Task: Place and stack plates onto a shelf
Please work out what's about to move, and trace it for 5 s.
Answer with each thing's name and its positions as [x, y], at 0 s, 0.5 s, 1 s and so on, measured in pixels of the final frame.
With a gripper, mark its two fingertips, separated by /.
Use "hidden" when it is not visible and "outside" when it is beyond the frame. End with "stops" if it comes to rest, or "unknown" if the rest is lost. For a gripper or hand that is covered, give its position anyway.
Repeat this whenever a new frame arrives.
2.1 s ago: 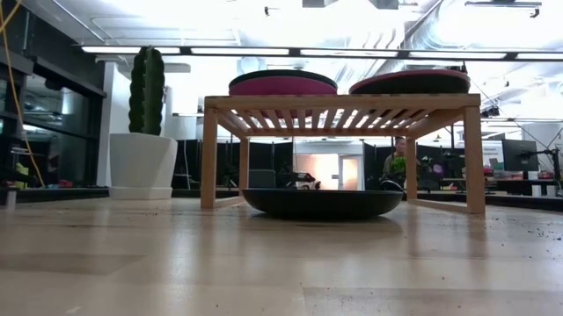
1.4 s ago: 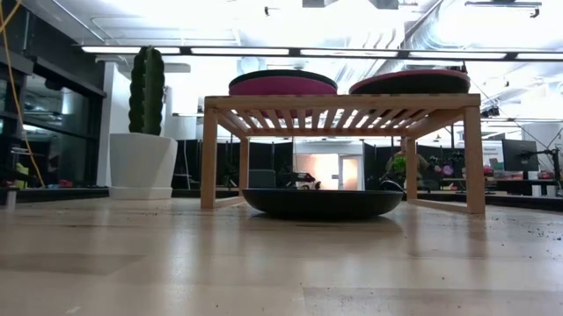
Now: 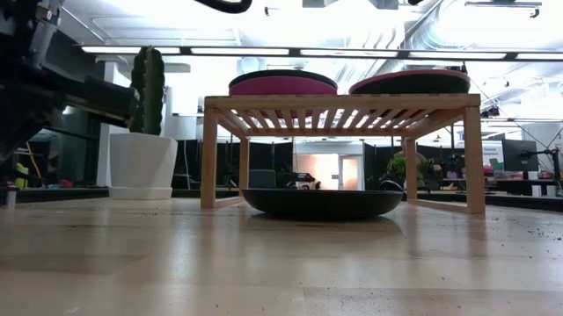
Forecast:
light gray plate: hidden hidden hidden [31, 16] hidden [293, 47] [288, 66] [284, 75] stops
robot's left gripper: outside outside outside outside outside [257, 64]/[257, 64] [254, 68]/[254, 68] [250, 71]/[255, 67] outside outside outside
robot's right gripper: outside/[412, 2] outside/[412, 2] outside/[412, 3] outside/[411, 4] outside/[410, 4] outside/[410, 4] outside/[411, 4] outside/[411, 4] outside/[411, 4] outside [432, 38]/[460, 62]

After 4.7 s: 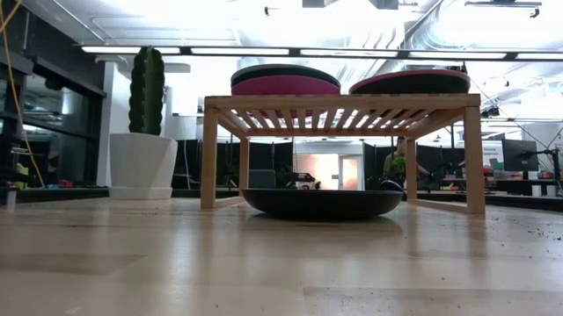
black plate: [322, 203] [322, 203] [322, 203] [328, 203] [362, 176] hidden hidden hidden [416, 37] [420, 45] [411, 67]
robot's right gripper: outside [425, 117]/[461, 141] [377, 181]/[407, 199] [384, 203]/[397, 210] [429, 119]/[429, 119] outside outside outside [447, 15]/[447, 15] [465, 43]/[465, 43] [454, 64]/[454, 64]

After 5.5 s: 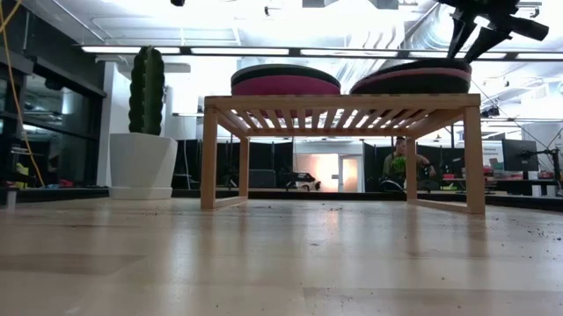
robot's left gripper: outside outside outside outside outside outside outside [167, 17]/[167, 17] [153, 31]/[153, 31] [142, 73]/[142, 73] [142, 95]/[142, 95]
robot's right gripper: [448, 64]/[458, 68] outside/[428, 19] outside outside outside outside outside outside outside outside outside

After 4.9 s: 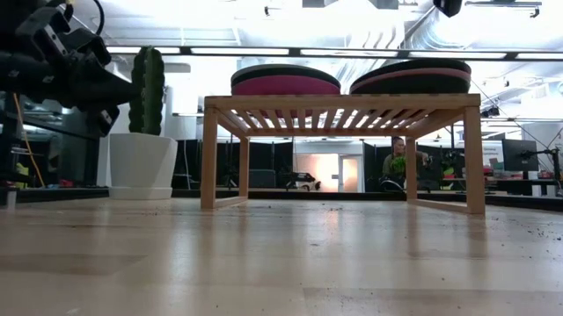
robot's left gripper: [142, 95]/[142, 95] [142, 95]/[142, 95] [142, 95]/[142, 95] [142, 95]/[142, 95] [142, 95]/[142, 95] [142, 95]/[142, 95] [142, 95]/[142, 95] [140, 75]/[140, 75] [134, 65]/[134, 65] stops
robot's right gripper: outside outside [431, 34]/[431, 34] [446, 8]/[446, 8] [455, 23]/[455, 23] [449, 58]/[449, 58] [449, 73]/[449, 73] stops

